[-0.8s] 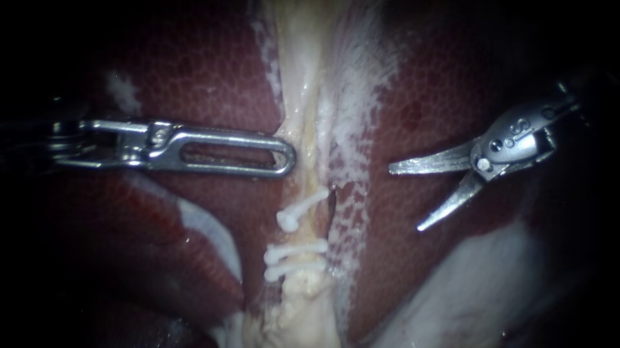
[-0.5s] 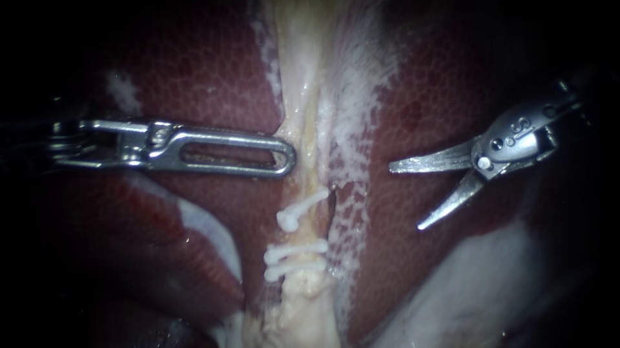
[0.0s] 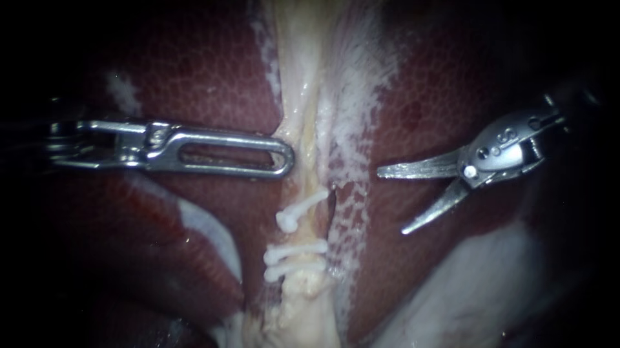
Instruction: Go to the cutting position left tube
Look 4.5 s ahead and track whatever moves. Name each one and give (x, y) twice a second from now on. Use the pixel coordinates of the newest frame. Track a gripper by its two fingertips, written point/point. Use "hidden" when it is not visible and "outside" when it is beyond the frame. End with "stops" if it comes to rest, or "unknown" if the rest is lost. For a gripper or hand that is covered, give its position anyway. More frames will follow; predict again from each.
pale tissue tube with white clips: (303, 193) (297, 193) (290, 193) (285, 193) (282, 193) stops
left gripper: (294, 158)/(291, 160) (278, 151)/(275, 155) (266, 147)/(262, 152) (258, 147)/(253, 151) (254, 147)/(249, 151) stops
right gripper: (378, 172)/(403, 232) (345, 181)/(365, 238) (321, 193)/(339, 248) (311, 210)/(330, 263) (294, 221)/(318, 271) (294, 209)/(303, 256) (289, 214)/(291, 261) (282, 220)/(280, 262) (271, 227)/(270, 261) (264, 230)/(263, 262)

